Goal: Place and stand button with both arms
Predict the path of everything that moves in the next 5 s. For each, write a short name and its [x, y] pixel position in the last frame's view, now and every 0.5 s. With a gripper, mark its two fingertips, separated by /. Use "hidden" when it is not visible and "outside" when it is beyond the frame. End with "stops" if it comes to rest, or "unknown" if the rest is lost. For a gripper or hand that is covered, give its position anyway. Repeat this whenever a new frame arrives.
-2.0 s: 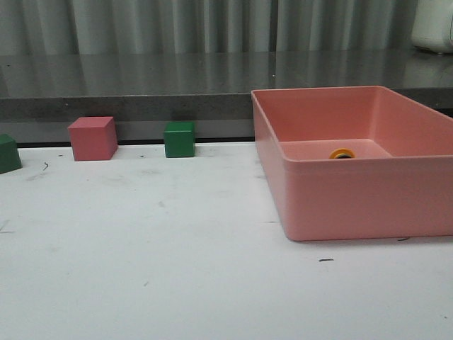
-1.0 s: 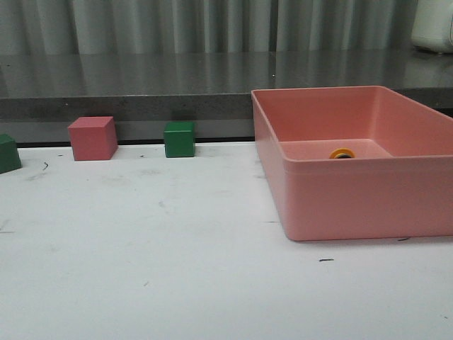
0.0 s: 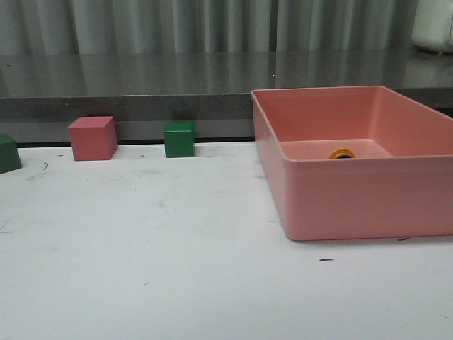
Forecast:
yellow-capped push button switch: [348, 172] [348, 172] [348, 172] [348, 172] [348, 172] [348, 146] [165, 130] [144, 164] [142, 198] stops
robot's right gripper: outside outside outside [332, 127]/[380, 132] [327, 174]/[370, 177] [336, 164]/[362, 166] [155, 91]/[190, 99] [126, 173]/[157, 174] [115, 207]/[161, 208] [125, 134]/[130, 135] [235, 20]/[235, 20]

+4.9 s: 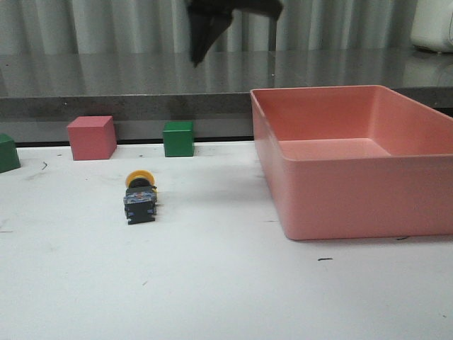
yellow-capped push button switch: [142, 198] [142, 198] [142, 198] [142, 198] [142, 198] [142, 198] [142, 198] [142, 198] [142, 198] [141, 198] [137, 185]
robot's left gripper: outside outside outside outside outside [24, 101]/[83, 100] [103, 150]/[154, 142] [124, 187]/[173, 181] [127, 192]/[171, 186] [133, 195]/[166, 190] [137, 194]/[161, 191]
robot's right gripper: [191, 60]/[191, 60] outside outside outside stops

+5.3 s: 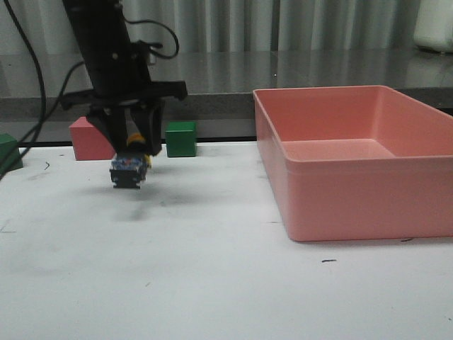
yellow-capped push button switch: [132, 161] [108, 121] [91, 97] [94, 135] [97, 173] [97, 184] [95, 186] stops
robot's left gripper: [131, 157]/[154, 154] [101, 72]/[126, 70] [87, 75]/[113, 72] [110, 101]/[133, 103] [92, 153]/[117, 154] [92, 165]/[117, 167] [85, 164]/[124, 167] [101, 128]/[140, 129] [114, 105]/[118, 105] [83, 68]/[84, 68] outside

